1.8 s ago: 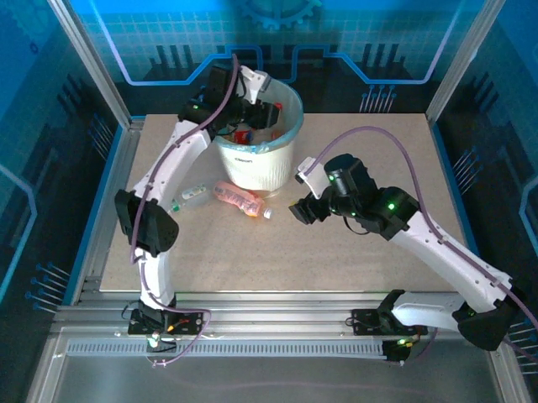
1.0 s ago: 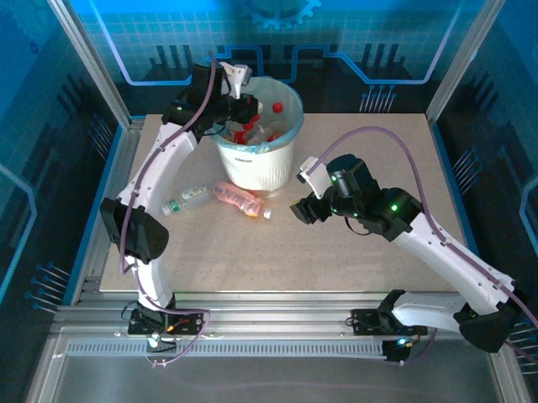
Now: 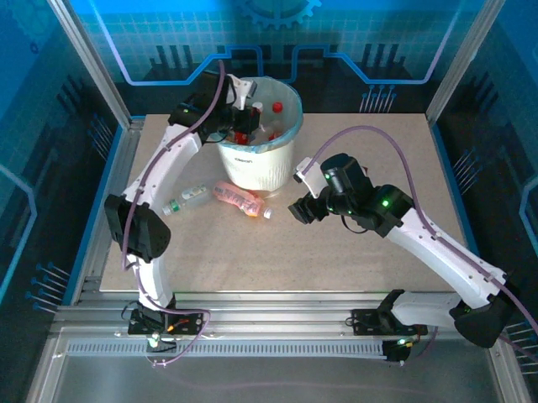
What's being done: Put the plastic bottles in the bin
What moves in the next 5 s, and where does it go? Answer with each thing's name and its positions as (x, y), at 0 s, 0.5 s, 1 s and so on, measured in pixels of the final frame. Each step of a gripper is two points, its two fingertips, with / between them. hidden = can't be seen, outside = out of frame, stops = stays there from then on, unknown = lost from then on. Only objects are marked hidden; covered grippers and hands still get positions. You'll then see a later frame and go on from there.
pink-labelled plastic bottle: (241, 200) (241, 200) (241, 200) (241, 200) (241, 200) (242, 201) (247, 200) (255, 191) (252, 191) (247, 191) (244, 128)
robot's left gripper: (258, 121)/(259, 121) (259, 125)/(260, 125) (227, 105)/(234, 106) (186, 178)/(200, 180) (175, 199)/(190, 199) (174, 203)/(189, 203) (173, 199)/(191, 200) (187, 180)/(213, 183) (222, 164)/(232, 176) (229, 167)/(233, 172) (212, 102)/(225, 105)
robot's right gripper: (294, 204)/(311, 185) (294, 203)/(312, 186) (289, 201)/(307, 183) (267, 221)/(282, 204) (263, 227)/(277, 210) (264, 220)/(271, 211) (274, 227)/(278, 221) (282, 231)/(286, 225) (286, 223)/(290, 216) (278, 230)/(283, 221) (288, 214)/(308, 192)

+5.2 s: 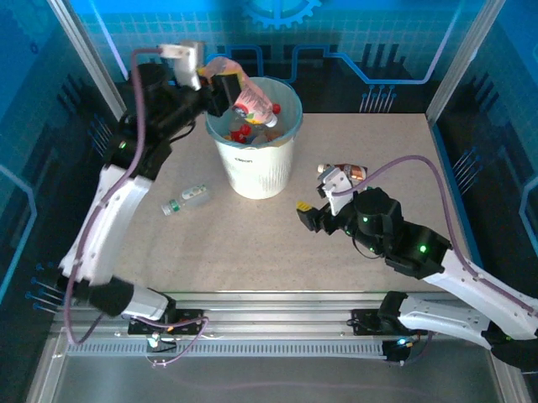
pink-labelled plastic bottle: (243, 91) (267, 111) (268, 127) (263, 132) (262, 133) (265, 132) (273, 131) (277, 130) (277, 131) stops
robot's left gripper: (222, 70)/(238, 74) (263, 94)/(277, 101) (269, 113)/(285, 121) (266, 87)/(278, 92) (258, 114)/(258, 114) (257, 126)/(257, 126) (279, 123)/(279, 123) (281, 125)/(282, 125) (278, 125)/(279, 125) (269, 115)/(276, 116) (241, 108)/(252, 111)
robot's right gripper: (301, 201)/(324, 182) (316, 194)/(340, 177) (315, 198)/(338, 181) (316, 197)/(339, 181) (314, 198)/(337, 182) (310, 200)/(332, 183) (309, 200)/(331, 183) (312, 200)/(334, 184) stops

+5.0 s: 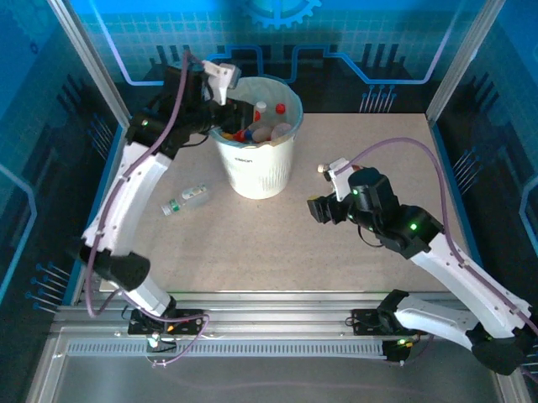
clear square bottle with green neck band: hidden (353, 189) (353, 189) (351, 189) (349, 190) (349, 189) (348, 190) (344, 189) (335, 188) (318, 193) (298, 195)
brown coffee bottle: (344, 171) (344, 171) (344, 171) (344, 171) (344, 171) (343, 171) (343, 167) (344, 157) (341, 144) (333, 133) (324, 127)
robot's left gripper: (242, 108)/(253, 111) (207, 172)/(225, 181) (219, 200)/(232, 212) (220, 199)/(233, 212) (220, 201)/(234, 214) (221, 201)/(234, 214) (221, 201)/(235, 214) (222, 201)/(236, 214) (226, 181)/(243, 192) (274, 176)/(287, 190) (280, 176)/(294, 185)
robot's right gripper: (313, 198)/(336, 185) (330, 179)/(355, 174) (348, 178)/(372, 175) (344, 191)/(366, 189) (337, 200)/(359, 197) (341, 185)/(366, 182) (336, 199)/(359, 197) (340, 209)/(350, 207) (336, 210)/(346, 208) (319, 223)/(326, 216) (299, 227)/(306, 217)

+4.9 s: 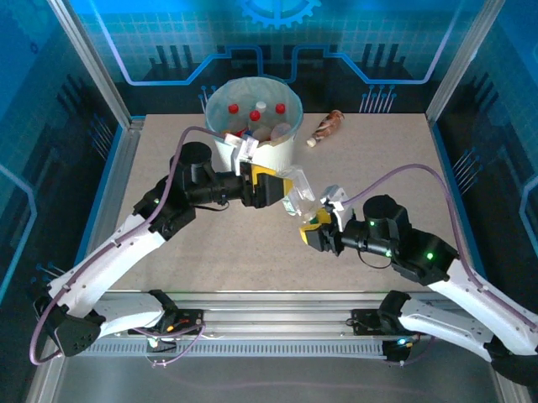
clear square bottle with green neck band: (300, 196) (291, 195) (282, 172) (265, 120) (272, 76) (271, 93) (274, 102) (278, 109) (282, 112) stops
brown coffee bottle: (326, 128) (317, 123) (318, 123) (321, 125) (314, 122) (319, 123) (317, 123) (317, 123) (318, 123) (318, 124) (311, 138)
robot's left gripper: (277, 174)/(292, 183) (281, 179)/(291, 184) (268, 154)/(281, 161) (247, 103)/(265, 111) (258, 61)/(276, 65) (261, 80)/(278, 82) (261, 100)/(283, 99) (244, 82)/(274, 82) (242, 88)/(273, 91) (242, 90)/(273, 93) (229, 99)/(260, 100)
robot's right gripper: (303, 227)/(310, 218) (295, 225)/(303, 215) (308, 210)/(332, 194) (325, 178)/(356, 173) (328, 143)/(354, 144) (310, 129)/(329, 134) (307, 133)/(326, 139) (308, 129)/(326, 135) (306, 134)/(322, 139) (309, 135)/(320, 139) (318, 149)/(326, 152)

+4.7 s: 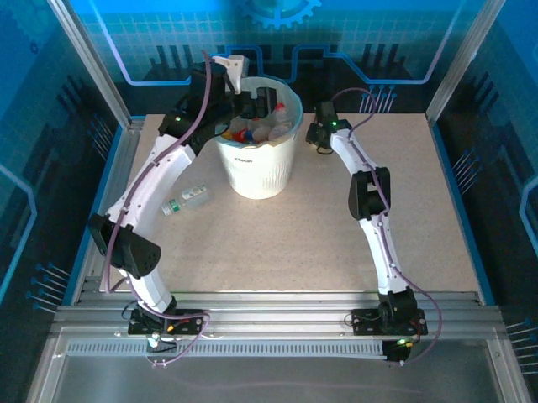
brown coffee bottle: (319, 124) (306, 146) (293, 169) (278, 188) (262, 182) (254, 137) (256, 95) (266, 99) stops
robot's left gripper: (241, 91)/(272, 94) (213, 117)/(244, 119) (224, 164)/(248, 174) (243, 169)/(260, 179) (254, 174)/(263, 178) (220, 99)/(236, 101) (252, 80)/(267, 79) (244, 91)/(268, 81) (243, 88)/(263, 84) (235, 88)/(260, 89) (154, 158)/(188, 163)
robot's right gripper: (311, 138)/(319, 141) (328, 156)/(337, 159) (330, 189)/(339, 187) (289, 222)/(295, 214) (277, 223)/(284, 213) (299, 199)/(324, 182) (335, 167)/(364, 159) (329, 166)/(356, 159) (330, 170)/(356, 164) (315, 168)/(339, 161) (238, 215)/(255, 195)

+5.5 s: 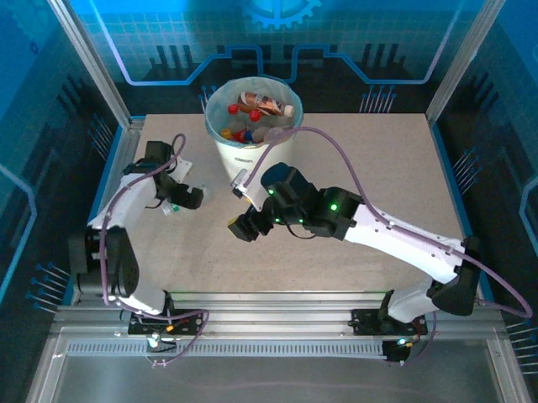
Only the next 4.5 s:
clear bottle with white cap and green label: (188, 199) (188, 199) (184, 194) (204, 172) (224, 150) (244, 128) (248, 131) stops
robot's left gripper: (169, 191)/(196, 200) (184, 191)/(207, 202) (183, 187)/(197, 191) (148, 138)/(166, 137) (206, 95)/(221, 108) (250, 103)/(256, 121) (249, 100)/(259, 130) (216, 84)/(241, 101) (161, 187)/(189, 186) (173, 195)/(199, 194)
robot's right gripper: (232, 223)/(248, 200) (235, 225)/(250, 201) (237, 226)/(252, 203) (245, 221)/(261, 199) (280, 212)/(299, 191) (283, 210)/(301, 191) (279, 213)/(297, 194) (298, 181)/(320, 168) (362, 198)/(387, 197) (351, 200)/(374, 195)

